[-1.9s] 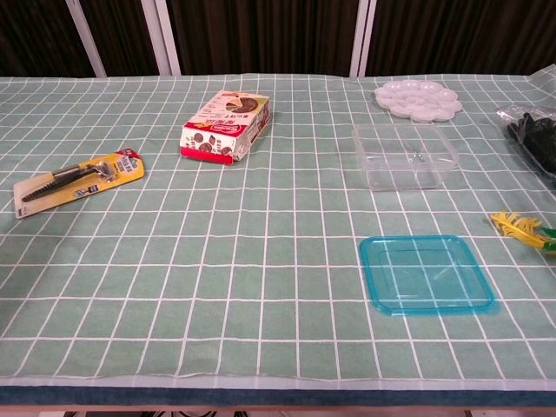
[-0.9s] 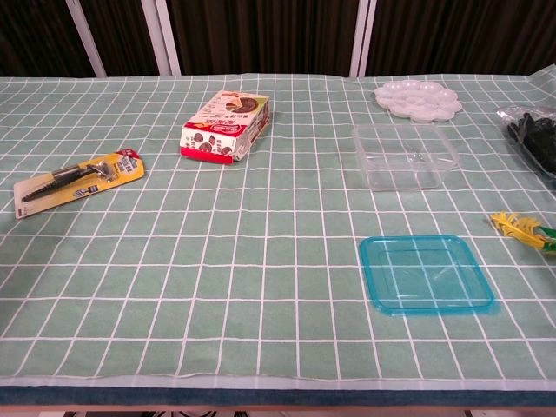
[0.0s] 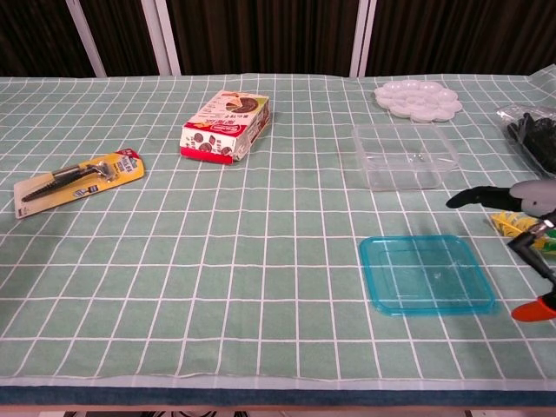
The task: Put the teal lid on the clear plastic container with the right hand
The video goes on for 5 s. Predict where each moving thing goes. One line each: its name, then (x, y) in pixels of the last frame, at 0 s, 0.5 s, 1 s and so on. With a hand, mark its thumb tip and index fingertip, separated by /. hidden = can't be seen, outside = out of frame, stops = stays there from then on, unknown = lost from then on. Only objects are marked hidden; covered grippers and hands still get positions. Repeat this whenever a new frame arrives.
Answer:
teal plastic lid: (426, 275) (426, 275) (426, 275) (426, 275) (426, 275) (426, 275) (425, 274) (424, 272) (421, 267) (418, 255) (424, 204)
right robot hand: (513, 314)/(447, 205) (464, 322)/(412, 215) (449, 321)/(406, 220) (435, 319)/(407, 228) (432, 315)/(407, 228) (431, 316)/(407, 230) (431, 318)/(406, 231) (428, 317)/(405, 231) (425, 312)/(404, 228) (421, 301)/(401, 216) (428, 249)/(407, 165)

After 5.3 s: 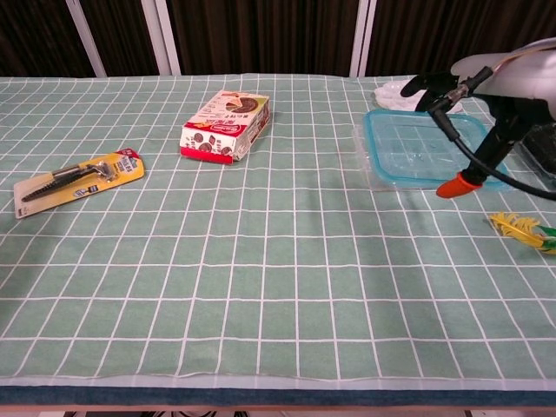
teal plastic lid: (434, 148) (429, 124) (416, 120) (401, 126) (403, 134) (404, 139) (406, 142) (410, 146) (415, 149) (419, 151) (419, 151)
clear plastic container: (405, 157) (405, 157) (405, 157) (405, 157) (405, 157) (405, 157) (405, 158) (408, 159) (412, 162) stops
right robot hand: (438, 193)/(417, 110) (431, 156)/(415, 96) (419, 147)/(403, 96) (405, 152)/(386, 103) (409, 161)/(388, 111) (409, 164)/(392, 120) (410, 166)/(396, 129) (416, 170)/(402, 132) (422, 173)/(405, 134) (430, 168)/(409, 126) (418, 152)/(402, 118)

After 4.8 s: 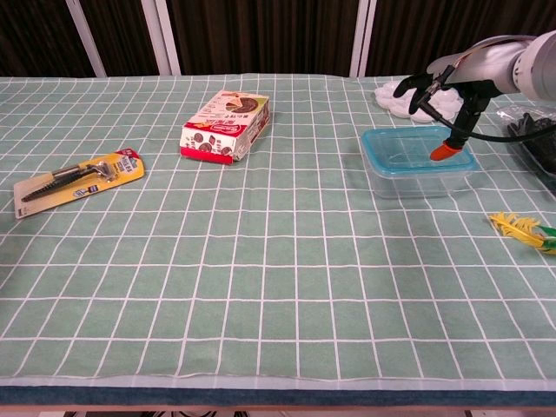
right robot hand: (432, 156)/(411, 113) (398, 146)/(388, 125) (385, 144)/(383, 136) (386, 155)/(388, 149) (389, 166)/(392, 161) (397, 150)/(401, 145) (416, 119)/(420, 114) (429, 125)/(433, 120) (432, 134)/(435, 130) (437, 134)/(440, 130) (450, 127)/(453, 122)

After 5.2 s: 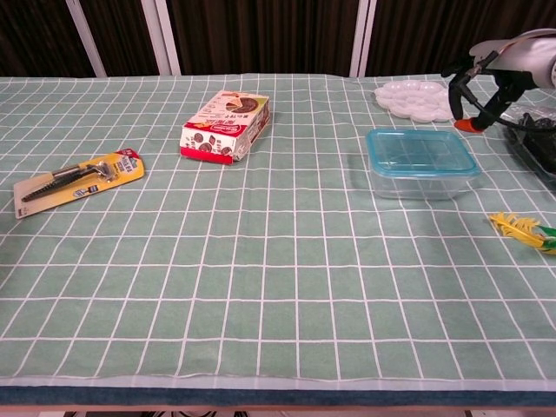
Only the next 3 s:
right robot hand: (455, 124)/(459, 119) (453, 157)/(457, 152) (456, 164)/(460, 159) (456, 175)/(460, 169) (455, 177)/(458, 172) (452, 175)/(454, 171) (450, 171)/(452, 167)

